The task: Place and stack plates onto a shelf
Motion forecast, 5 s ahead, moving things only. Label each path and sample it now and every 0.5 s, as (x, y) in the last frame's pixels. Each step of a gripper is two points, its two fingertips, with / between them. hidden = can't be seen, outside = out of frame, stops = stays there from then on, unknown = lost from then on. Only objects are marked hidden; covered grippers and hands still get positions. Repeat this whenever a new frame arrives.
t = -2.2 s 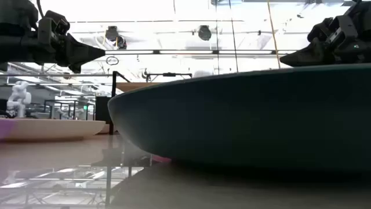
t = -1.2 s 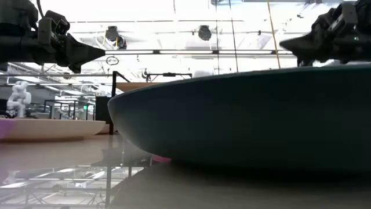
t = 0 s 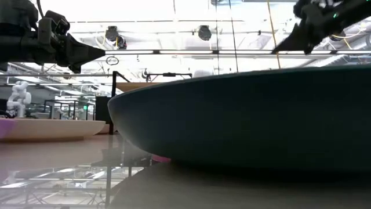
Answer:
dark grey plate: hidden hidden hidden hidden hidden hidden (240, 47) (211, 67) (210, 74) (210, 77) (210, 77)
robot's right gripper: (272, 58)/(272, 58) (264, 92)/(262, 96) (271, 115)/(274, 113) (282, 130)/(286, 126) (282, 132)/(283, 131) (265, 80)/(265, 80) (223, 26)/(223, 26) (206, 64)/(206, 64) (209, 71)/(210, 71) (220, 25)/(221, 27) (253, 10)/(250, 14)

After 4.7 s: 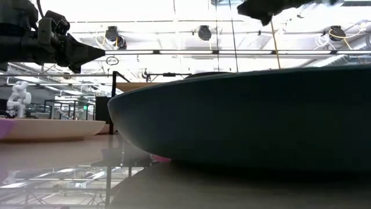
beige plate: (44, 129) (44, 129) (44, 129) (44, 129) (44, 129) (44, 129) (54, 127) (72, 123) (149, 59) (194, 35) (207, 56)
robot's left gripper: (105, 53)/(105, 53) (105, 52)/(105, 52) (105, 29)/(105, 29) (116, 48)/(116, 48) (112, 98)/(112, 98) (106, 108)/(99, 108) (103, 127)/(94, 127) (112, 119)/(111, 119) (158, 52)/(158, 52) (180, 36)/(181, 36) (191, 59)/(192, 58)
robot's right gripper: (238, 10)/(238, 14) (258, 3)/(255, 7) (258, 4)/(256, 8) (258, 5)/(256, 8) (258, 5)/(256, 9) (258, 5)/(256, 9) (258, 5)/(256, 9) (258, 6)/(256, 9) (259, 3)/(256, 7) outside/(257, 3) outside/(257, 3)

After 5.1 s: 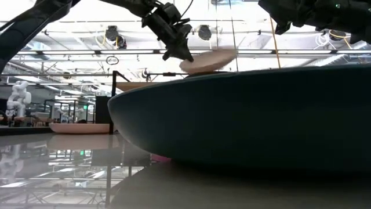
beige plate: (209, 62) (209, 68) (209, 75) stops
robot's left gripper: (191, 61)/(192, 59) (186, 56)/(188, 55) outside (172, 2)/outside (157, 20)/(158, 17) (157, 19)/(158, 16) (157, 19)/(158, 16) (158, 19)/(158, 16) (158, 20)/(158, 17) stops
robot's right gripper: outside/(257, 3) (260, 2)/(257, 6) (254, 37)/(252, 40) (265, 65)/(265, 67) (277, 82)/(277, 83) (307, 110)/(305, 112) (326, 112)/(322, 113) (335, 111)/(331, 113) (343, 137)/(338, 136) (338, 134)/(337, 134) (280, 61)/(280, 61)

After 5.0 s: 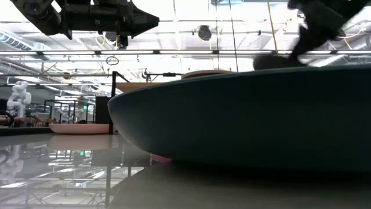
dark grey plate: (282, 67) (249, 2) (230, 36) (210, 71) stops
salmon pink plate: (82, 128) (82, 128) (82, 128) (82, 128) (82, 128) (82, 128) (82, 128) (82, 128) (82, 128) (81, 122) (74, 90)
robot's left gripper: (158, 22)/(159, 19) (158, 22)/(159, 19) (158, 22)/(159, 19) (158, 22)/(159, 19) (152, 52)/(153, 50) (113, 80)/(116, 80) (97, 100)/(100, 100) (96, 114)/(98, 116) (82, 121)/(85, 125) (74, 132)/(78, 136) (73, 106)/(74, 106)
robot's right gripper: (280, 61)/(280, 61) outside (208, 38)/(208, 38) (205, 64)/(206, 63) (220, 29)/(222, 31) (250, 21)/(248, 24) (252, 20)/(250, 23) (252, 20)/(250, 24) (253, 24)/(251, 28) stops

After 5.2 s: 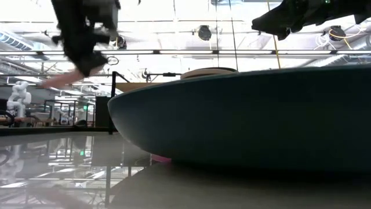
salmon pink plate: (71, 77) (148, 29) (187, 38) (216, 61) (208, 68) stops
robot's left gripper: (87, 76)/(87, 76) (162, 17)/(163, 17) (203, 40)/(203, 40) (213, 60)/(213, 60) (204, 59)/(208, 61) outside (153, 18)/(158, 11) (150, 22)/(155, 17) (150, 25)/(155, 20) stops
robot's right gripper: (253, 24)/(251, 28) (251, 12)/(249, 17) outside outside outside/(264, 2) (264, 2)/(261, 8) (256, 21)/(252, 26) (228, 70)/(224, 72) (264, 130)/(254, 128) (257, 134)/(248, 129) (253, 139)/(253, 138)

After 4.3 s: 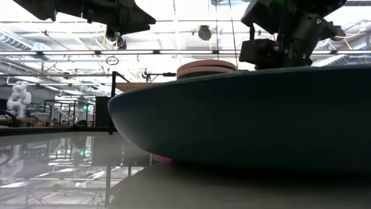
magenta plate: (209, 148) hidden hidden (204, 3) (159, 3) (140, 52) (149, 62) (153, 66) (156, 69) (154, 72) (153, 76)
robot's left gripper: (150, 27)/(155, 21) (150, 27)/(155, 21) (150, 23)/(155, 17) (134, 10)/(139, 5) (113, 17)/(118, 12) (112, 17)/(117, 11) (112, 17)/(117, 11) (112, 18)/(117, 12) (112, 18)/(117, 12) (114, 16)/(118, 9) (115, 11)/(118, 2)
robot's right gripper: (253, 129)/(244, 125) (256, 141)/(250, 137) (250, 128)/(250, 128) outside outside (142, 38)/(142, 38) (147, 56)/(147, 56) (152, 66)/(152, 66) (153, 65)/(153, 65) (153, 64)/(155, 64) (151, 53)/(154, 54)

